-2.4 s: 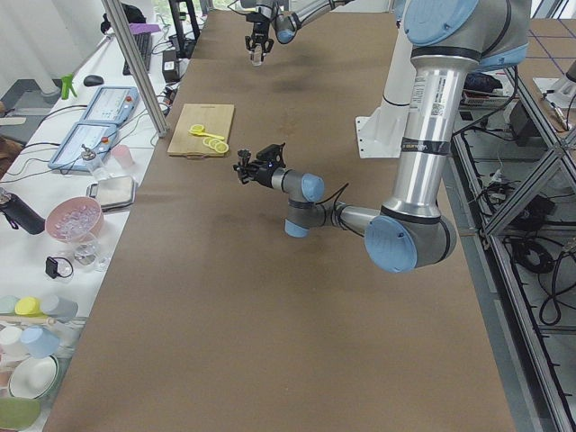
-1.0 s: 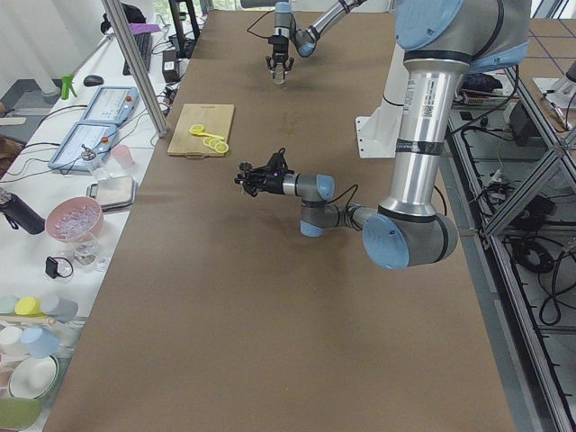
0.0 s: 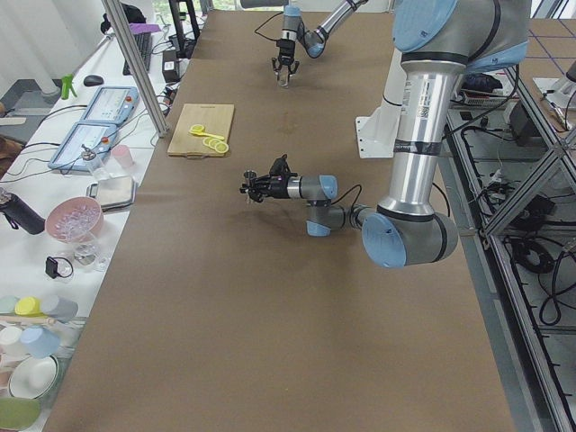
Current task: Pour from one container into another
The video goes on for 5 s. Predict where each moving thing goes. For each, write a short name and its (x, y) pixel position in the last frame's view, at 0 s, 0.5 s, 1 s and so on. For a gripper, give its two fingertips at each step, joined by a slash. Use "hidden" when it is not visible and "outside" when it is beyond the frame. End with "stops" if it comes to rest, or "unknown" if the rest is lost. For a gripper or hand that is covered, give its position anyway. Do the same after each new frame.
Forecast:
robot's right gripper: (288, 84)/(279, 82) (288, 84)/(279, 83) (291, 83)/(275, 80) (290, 81)/(274, 78) (291, 80)/(274, 77) (286, 74)/(270, 71) (272, 67)/(257, 63) (262, 61)/(250, 56) (261, 51)/(253, 45) (263, 36)/(259, 28) (269, 21)/(269, 12)

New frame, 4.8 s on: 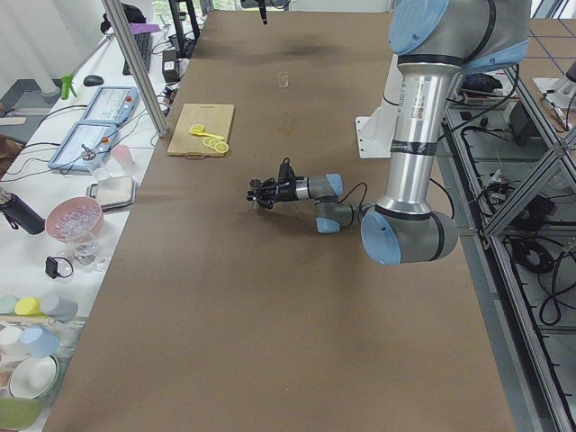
robot's left gripper: (247, 198)/(248, 194) (247, 197)/(248, 193) (247, 196)/(248, 192) (248, 196)/(249, 192) (249, 196)/(250, 192) (249, 196)/(250, 192) (250, 198)/(252, 189) (251, 201)/(254, 186) (253, 200)/(257, 182) (257, 196)/(261, 177) (259, 185)/(264, 166)
robot's right gripper: (267, 26)/(266, 17) (276, 13)/(277, 4) (292, 8)/outside stops

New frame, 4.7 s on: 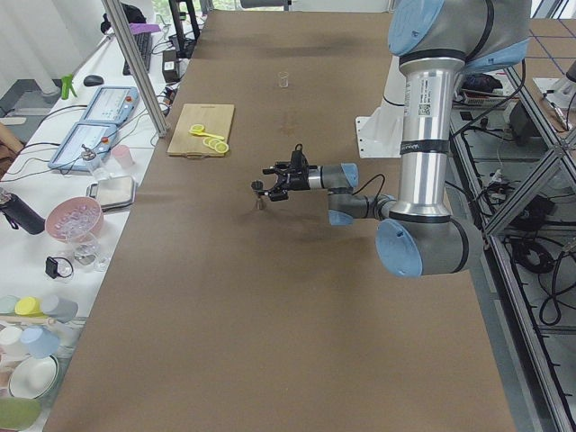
robot's left gripper: (258, 192)/(263, 173) (259, 181)/(265, 163) (246, 179)/(254, 161) (225, 172)/(233, 154) (208, 183)/(213, 162) (208, 211)/(207, 187) (212, 252)/(214, 226) (226, 292)/(234, 264) (239, 313)/(247, 282) (251, 323)/(256, 290) (253, 323)/(258, 290)

